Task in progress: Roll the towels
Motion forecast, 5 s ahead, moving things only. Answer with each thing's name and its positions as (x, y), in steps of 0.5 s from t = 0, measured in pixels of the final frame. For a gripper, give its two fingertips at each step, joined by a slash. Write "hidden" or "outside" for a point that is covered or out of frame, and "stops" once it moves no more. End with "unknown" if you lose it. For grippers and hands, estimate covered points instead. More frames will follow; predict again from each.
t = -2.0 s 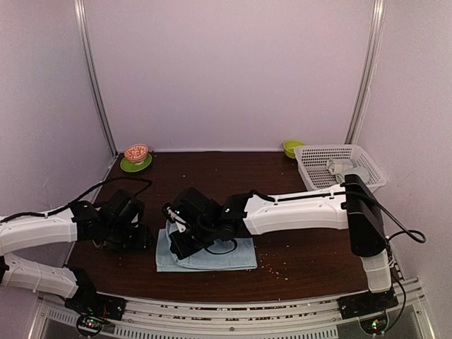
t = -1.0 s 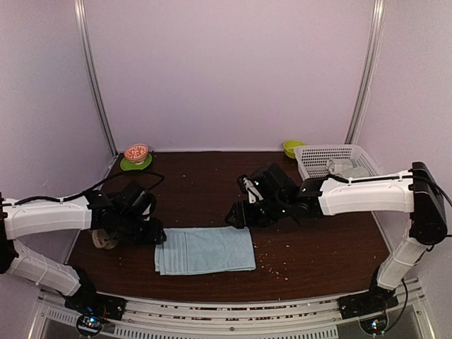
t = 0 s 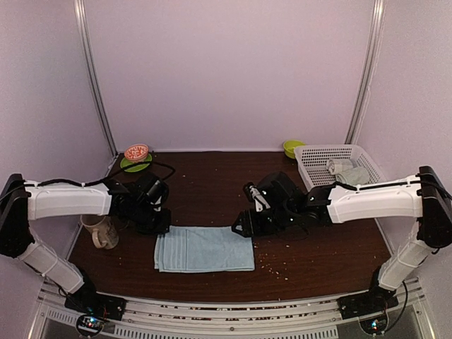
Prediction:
light blue towel: (205, 249) (201, 245) (201, 245) (200, 244) (200, 244) (201, 244) (219, 245) (237, 250) (237, 250) (245, 249) (260, 246)
robot's left gripper: (167, 230)/(167, 230) (165, 222)/(165, 222) (162, 228)/(162, 228) (159, 228)/(169, 229) (168, 213)/(181, 214) (174, 236)/(176, 236) (196, 240)/(196, 240) (208, 245)/(216, 246) (199, 221)/(218, 224) (184, 218)/(201, 221) (199, 224)/(213, 228)
robot's right gripper: (233, 228)/(246, 228) (237, 236)/(250, 236) (239, 230)/(252, 229) (245, 234)/(259, 230) (232, 222)/(246, 219) (228, 250)/(239, 249) (263, 252)/(273, 249) (296, 254)/(308, 252) (253, 231)/(265, 229) (263, 246)/(274, 244) (281, 243)/(293, 240)

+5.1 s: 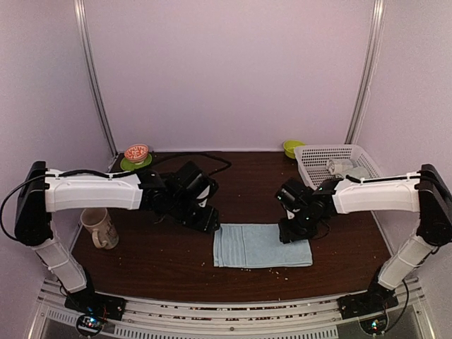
robot's left gripper: (206, 224)/(219, 227) (228, 233)/(232, 235) (220, 236)/(220, 236) (220, 236)/(220, 236) (221, 238)/(221, 238) (222, 240)/(222, 240) (222, 233)/(226, 233) (231, 241)/(231, 241) (232, 242)/(232, 242) (233, 242)/(233, 242) (228, 239)/(234, 239)
robot's right gripper: (281, 239)/(294, 237) (297, 243)/(310, 245) (301, 246)/(312, 252) (300, 248)/(305, 252) (308, 235)/(308, 235) (303, 231)/(303, 231) (305, 237)/(305, 237) (304, 234)/(304, 234) (293, 230)/(294, 230) (279, 239)/(280, 239) (272, 248)/(272, 248)

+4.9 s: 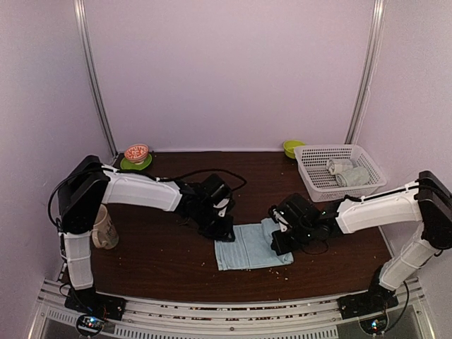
light blue towel: (254, 246) (254, 246) (254, 246) (253, 246) (253, 245) (252, 245) (251, 245) (251, 245) (252, 245) (259, 241) (264, 239)
robot's left gripper: (228, 239)/(234, 240) (255, 221)/(259, 219) (266, 227)/(269, 226) (267, 229)/(269, 229) (264, 231)/(265, 231) (264, 231)/(265, 231) (263, 232)/(264, 232) (263, 233)/(264, 232) (261, 234)/(262, 233) (251, 231)/(257, 230) (245, 234)/(250, 233)
robot's right gripper: (272, 248)/(272, 248) (271, 249)/(271, 249) (271, 249)/(271, 249) (269, 248)/(277, 246) (277, 242)/(281, 241) (266, 262)/(274, 259) (283, 241)/(298, 244) (278, 245)/(286, 250) (279, 250)/(280, 250) (290, 230)/(291, 230) (285, 233)/(286, 232)

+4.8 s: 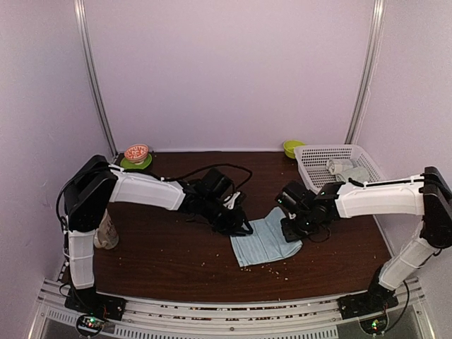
light blue towel: (266, 238) (261, 240) (258, 241) (255, 242) (253, 242) stops
robot's left gripper: (246, 234)/(252, 232) (239, 236)/(241, 235) (239, 238)/(239, 238) (239, 238)/(240, 238) (235, 237)/(235, 237) (252, 221)/(252, 221) (253, 230)/(253, 230) stops
robot's right gripper: (290, 234)/(291, 234) (282, 232)/(283, 232) (273, 237)/(274, 236) (256, 244)/(263, 242) (251, 250)/(262, 247) (251, 249)/(262, 246) (251, 249)/(262, 246) (261, 243)/(264, 243) (260, 248)/(269, 245) (267, 239)/(278, 242) (263, 243)/(266, 244)

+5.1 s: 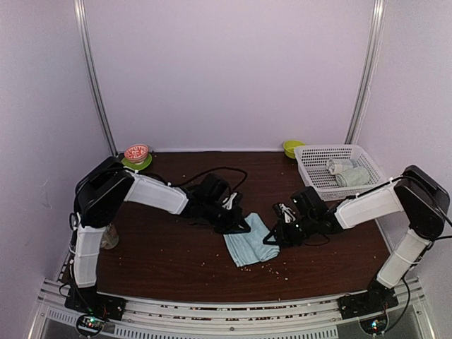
light blue towel: (251, 240) (251, 239) (250, 236) (252, 238) (252, 239) (256, 238) (259, 237) (262, 236) stops
robot's left gripper: (248, 231)/(249, 231) (232, 233)/(234, 232) (228, 240)/(228, 240) (228, 241)/(228, 241) (229, 235)/(229, 235) (244, 229)/(244, 229) (243, 238)/(243, 238) (245, 237)/(245, 237) (246, 229)/(246, 229) (256, 226)/(256, 226) (257, 227)/(257, 227)
robot's right gripper: (265, 242)/(266, 242) (265, 241)/(267, 241) (260, 237)/(262, 236) (264, 238)/(266, 237) (263, 240)/(266, 239) (264, 240)/(266, 239) (271, 237)/(273, 236) (274, 234)/(277, 234) (277, 234)/(279, 233) (276, 235)/(278, 234) (269, 238)/(276, 235)

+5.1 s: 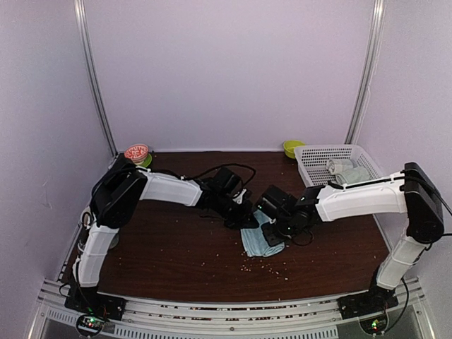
light blue towel: (263, 234) (264, 232) (264, 232) (260, 231) (255, 231) (250, 231) (247, 231) (246, 230) (242, 230) (238, 231) (236, 232)
robot's left gripper: (257, 226)/(257, 226) (259, 225)/(259, 225) (259, 225)/(259, 225) (256, 228)/(257, 227) (244, 230)/(249, 228) (237, 227)/(244, 225) (226, 230)/(230, 229) (228, 235)/(228, 235) (229, 236)/(229, 236) (226, 238)/(226, 238) (220, 229)/(220, 229)
robot's right gripper: (267, 238)/(276, 234) (284, 217)/(295, 217) (279, 228)/(290, 229) (269, 228)/(280, 229) (262, 228)/(275, 229) (258, 228)/(271, 228) (257, 228)/(270, 228) (252, 225)/(265, 225) (241, 227)/(254, 226) (235, 233)/(248, 232) (233, 233)/(247, 232)

